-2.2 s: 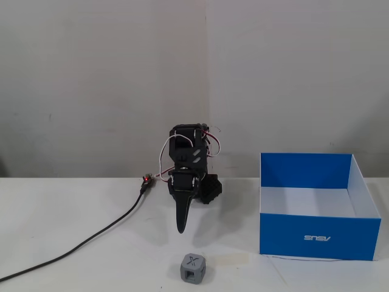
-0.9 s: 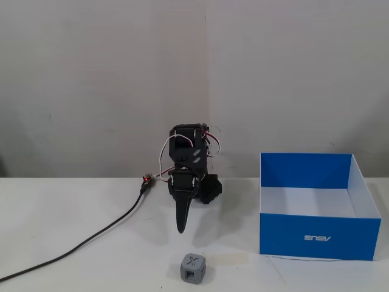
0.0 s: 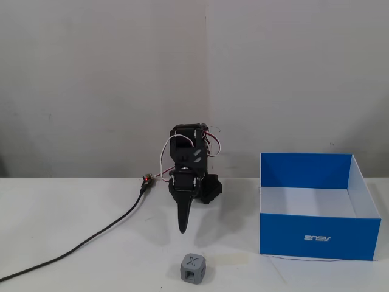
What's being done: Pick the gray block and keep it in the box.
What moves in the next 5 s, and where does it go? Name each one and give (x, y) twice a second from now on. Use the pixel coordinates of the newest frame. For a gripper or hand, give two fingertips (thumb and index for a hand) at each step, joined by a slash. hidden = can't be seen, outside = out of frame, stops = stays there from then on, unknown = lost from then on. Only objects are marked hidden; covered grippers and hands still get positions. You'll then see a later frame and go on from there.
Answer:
gray block: (193, 268) (193, 268) (193, 268) (193, 268) (193, 268) (193, 268) (193, 269) (193, 269) (194, 269) (205, 249) (242, 219)
gripper: (186, 233)/(186, 233) (186, 230)/(186, 230) (183, 220)/(183, 220) (186, 227)/(186, 227) (196, 234)/(191, 238) (198, 248)/(189, 258) (199, 261)/(189, 273) (199, 268)/(190, 279) (199, 268)/(193, 277) (198, 260)/(191, 267) (245, 217)/(244, 222)

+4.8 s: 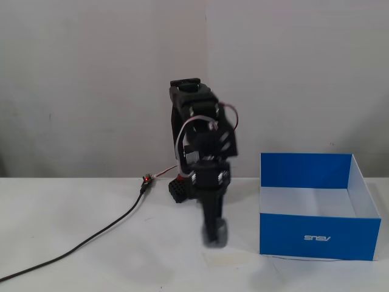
gray block: (215, 233) (283, 198) (320, 176) (331, 197) (342, 217) hidden hidden hidden hidden hidden hidden
gripper: (219, 236)/(215, 242) (282, 200)/(288, 204) (317, 179)/(328, 180) (319, 176)/(331, 178) (314, 175)/(331, 178) (308, 171)/(322, 174) (283, 183)/(288, 184) (211, 207)/(213, 208) (165, 219)/(165, 219) (165, 227)/(165, 227) (170, 233)/(170, 233)

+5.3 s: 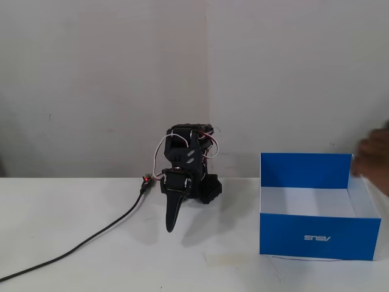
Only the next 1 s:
human hand: (354, 173)/(356, 163) (336, 198)/(341, 193) (318, 223)/(326, 222)

